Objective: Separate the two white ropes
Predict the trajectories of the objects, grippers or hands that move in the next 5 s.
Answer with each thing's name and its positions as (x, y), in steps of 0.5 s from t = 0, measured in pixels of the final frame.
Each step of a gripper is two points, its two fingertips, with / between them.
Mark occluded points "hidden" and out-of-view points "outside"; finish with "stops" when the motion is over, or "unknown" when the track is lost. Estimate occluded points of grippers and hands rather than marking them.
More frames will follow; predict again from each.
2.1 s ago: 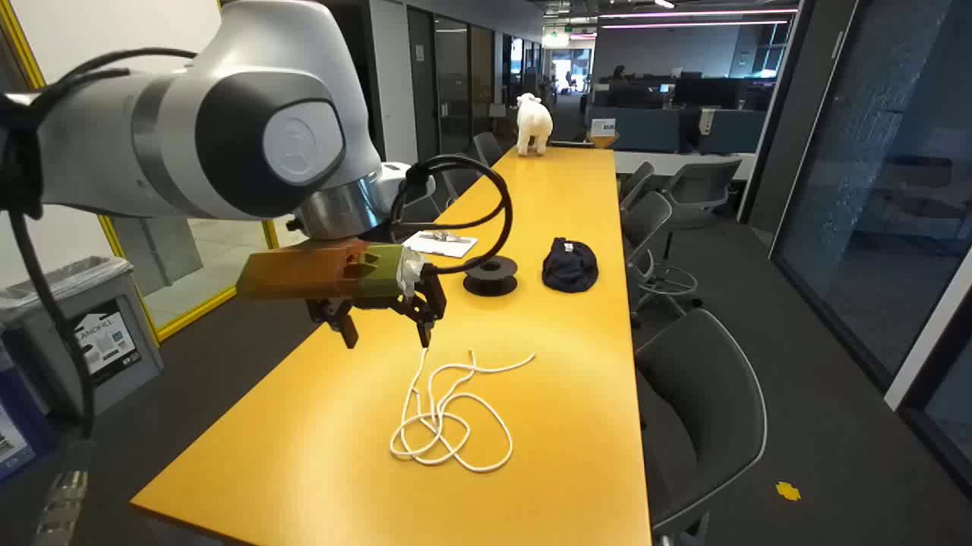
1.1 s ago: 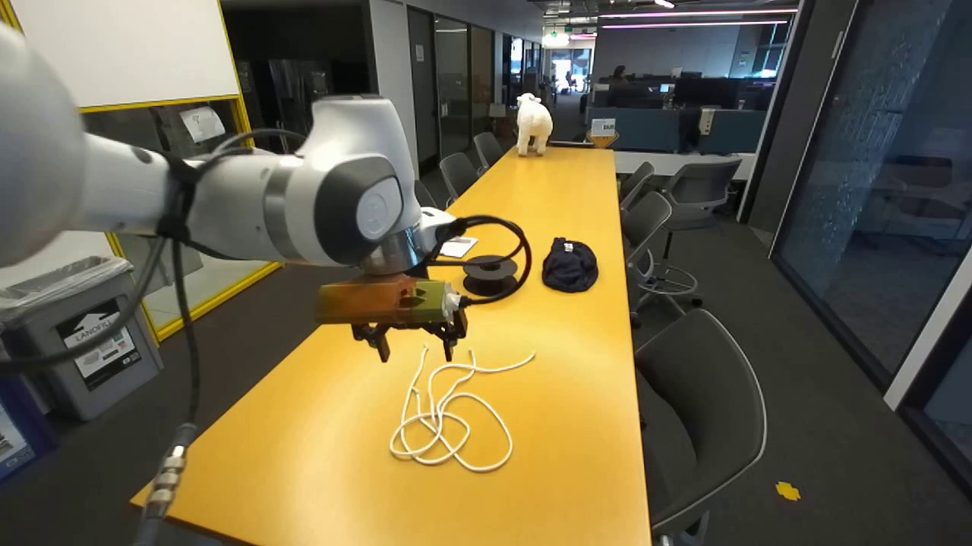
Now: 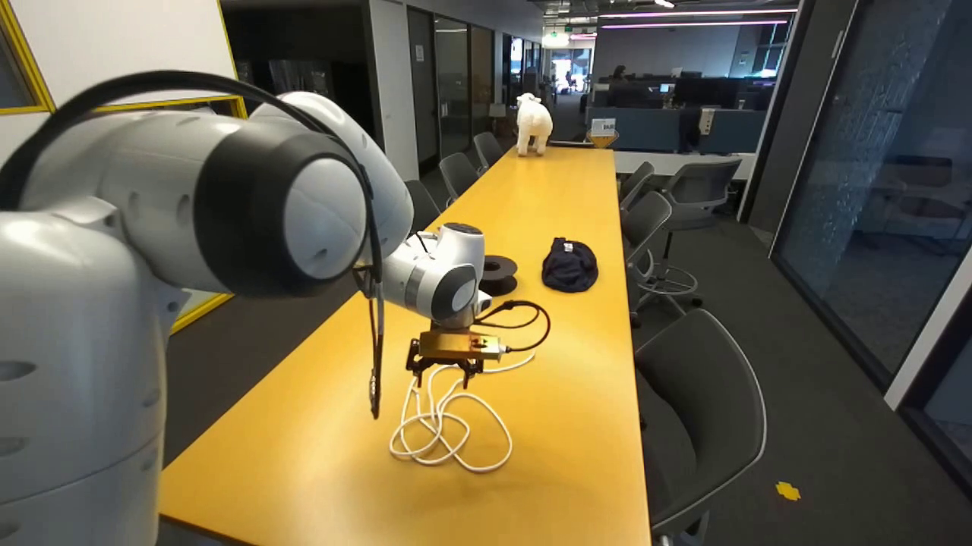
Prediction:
white rope: (450, 397) (450, 397) (450, 397) (450, 397) (450, 397) (450, 397) (450, 397) (450, 397) (452, 397) (458, 394) (476, 377)
gripper: (463, 386)/(421, 386) (464, 396)/(424, 396) (462, 402)/(422, 403) (458, 409)/(418, 410) (457, 415)/(418, 415) (458, 416)/(419, 416) (457, 416)/(419, 416) (447, 420)/(429, 421) (439, 421)/(437, 421) (450, 400)/(449, 401) (486, 332)/(484, 332)

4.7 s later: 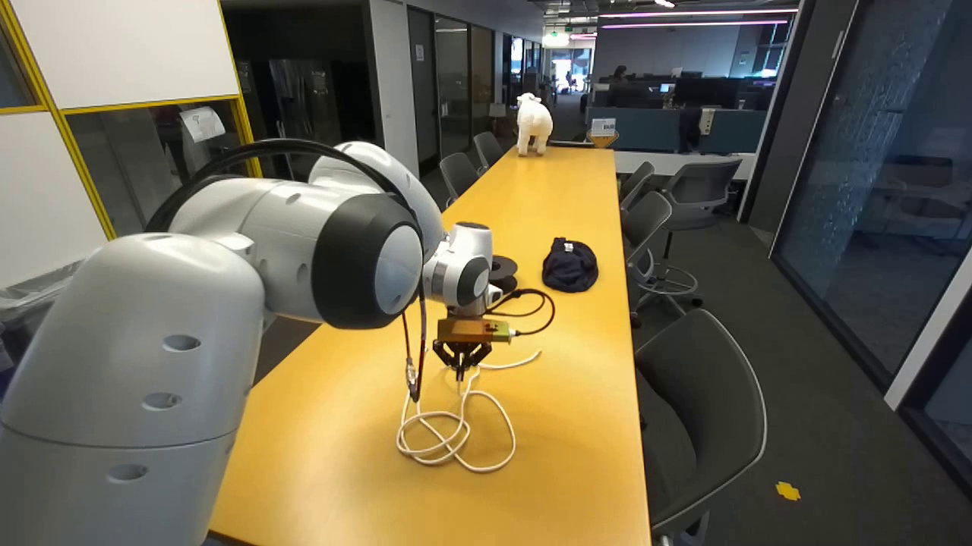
white rope: (463, 390) (482, 371) (489, 336) (495, 300) (484, 296) (500, 317) (538, 352) (558, 383) (556, 409) (554, 432) (554, 449)
gripper: (460, 380)/(459, 380) (498, 304)/(496, 303) (522, 233)/(520, 233) (515, 177)/(513, 177) (484, 179)/(482, 179) (517, 202)/(515, 202) (574, 243)/(573, 243) (594, 300)/(592, 300) (601, 382)/(599, 381) (582, 457)/(580, 456) (566, 515)/(565, 513)

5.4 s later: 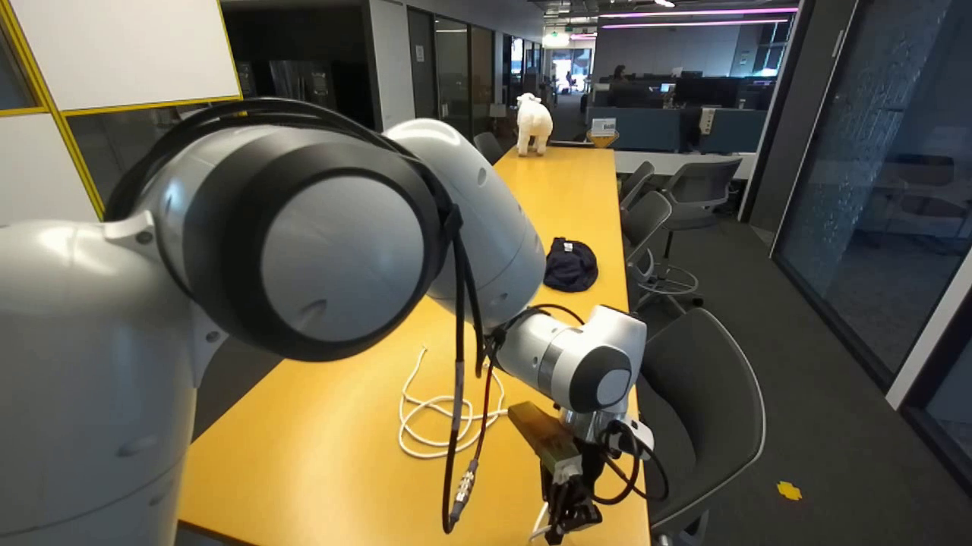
gripper: (555, 544)/(554, 542) outside/(546, 528) (555, 492)/(522, 459) (514, 437)/(482, 411) (485, 419)/(461, 392) (487, 415)/(466, 388) (487, 417)/(467, 389) (487, 417)/(470, 389) stops

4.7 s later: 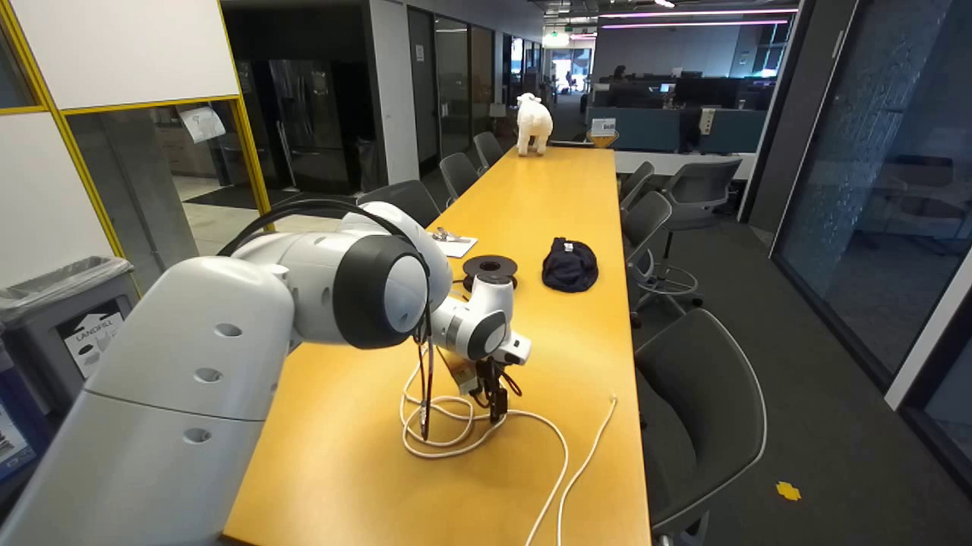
white rope: (551, 464) (551, 464) (551, 464) (551, 464) (550, 462) (548, 460) (545, 453) (534, 437) (531, 430) stops
gripper: (494, 420)/(478, 394) (491, 418)/(475, 393) (496, 419)/(479, 394) (496, 419)/(479, 394) (495, 413)/(486, 401) (493, 409)/(492, 408) (500, 394)/(499, 393) (503, 331)/(503, 331) (507, 314)/(506, 313) (501, 331)/(501, 330) (482, 329)/(482, 328)

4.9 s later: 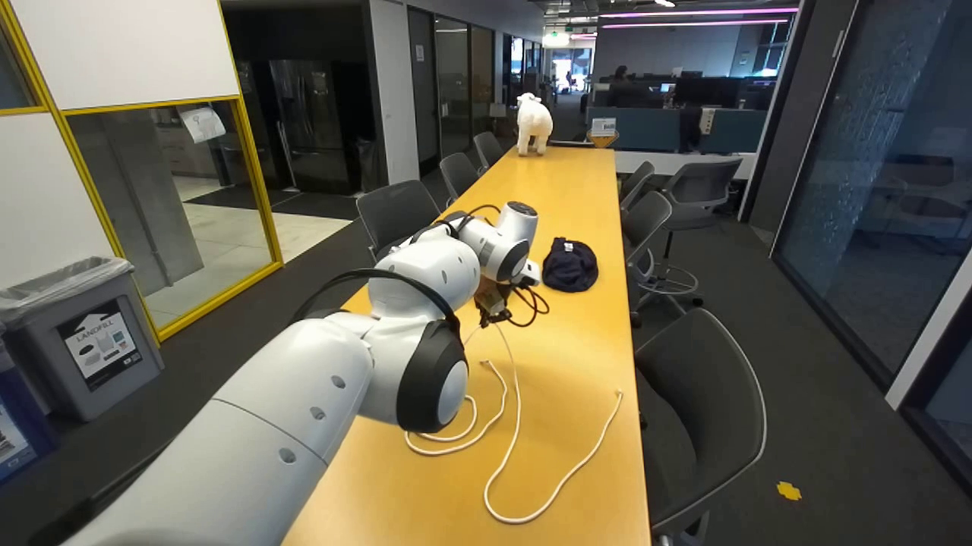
gripper: (485, 328)/(484, 327) (485, 335)/(484, 335) (490, 334)/(489, 333) (496, 330)/(495, 329) (501, 338)/(490, 327) (498, 346)/(476, 327) (490, 344)/(463, 328) (489, 339)/(458, 326) (481, 359)/(446, 347) (483, 368)/(447, 358) (478, 367)/(442, 360)

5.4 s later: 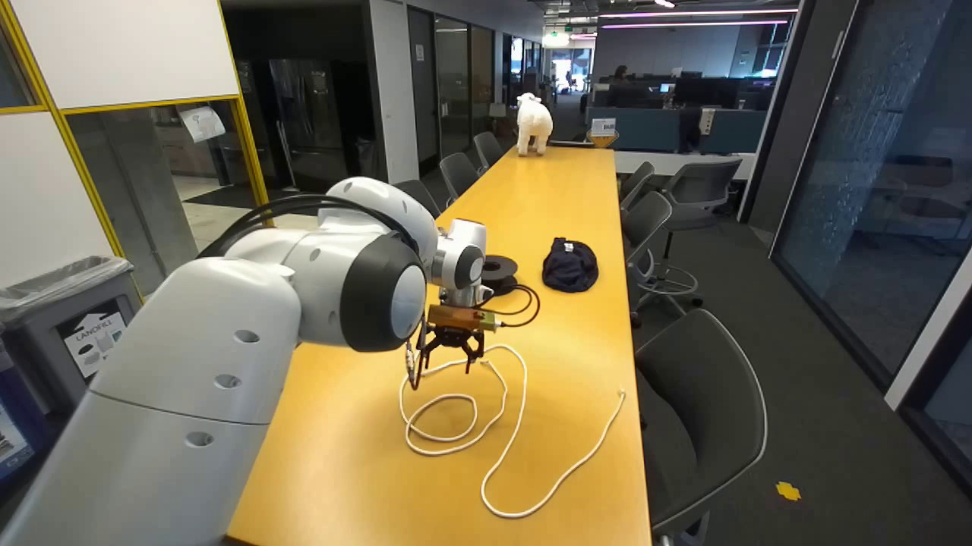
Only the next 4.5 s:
gripper: (466, 373)/(429, 369) (454, 385)/(415, 383) (451, 398)/(412, 398) (447, 401)/(409, 401) (453, 399)/(415, 398) (466, 398)/(429, 400) (476, 400)/(438, 402) (487, 401)/(451, 404) stops

